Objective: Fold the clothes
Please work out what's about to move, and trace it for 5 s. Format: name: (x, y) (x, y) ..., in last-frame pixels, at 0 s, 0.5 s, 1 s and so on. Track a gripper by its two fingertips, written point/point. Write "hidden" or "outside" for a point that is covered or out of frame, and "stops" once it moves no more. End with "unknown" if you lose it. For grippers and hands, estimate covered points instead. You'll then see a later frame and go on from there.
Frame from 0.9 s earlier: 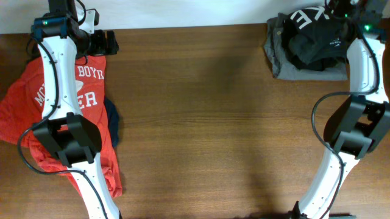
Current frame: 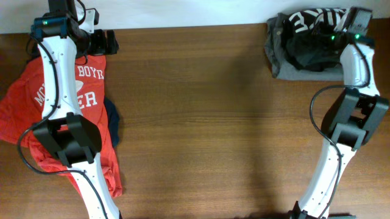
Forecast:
robot's left gripper: (91, 51)/(118, 47) (91, 51)/(118, 47) (91, 51)/(118, 47) (91, 51)/(118, 47) (91, 51)/(118, 47) (91, 51)/(118, 47) (91, 51)/(118, 47) (91, 51)/(118, 47) (95, 37)/(122, 35) outside (88, 62)/(128, 70)
robot's right gripper: (314, 30)/(336, 42) outside/(389, 9) (313, 3)/(334, 21) (318, 28)/(355, 44) (300, 116)/(329, 128) (295, 124)/(320, 134) (282, 130)/(312, 133) (279, 131)/(310, 132) stops

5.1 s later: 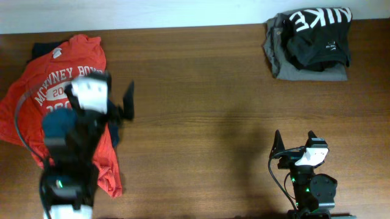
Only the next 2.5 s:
robot's left gripper: (91, 76)/(130, 84) (106, 127)/(141, 134) (100, 137)/(134, 140) (97, 138)/(131, 140) stops

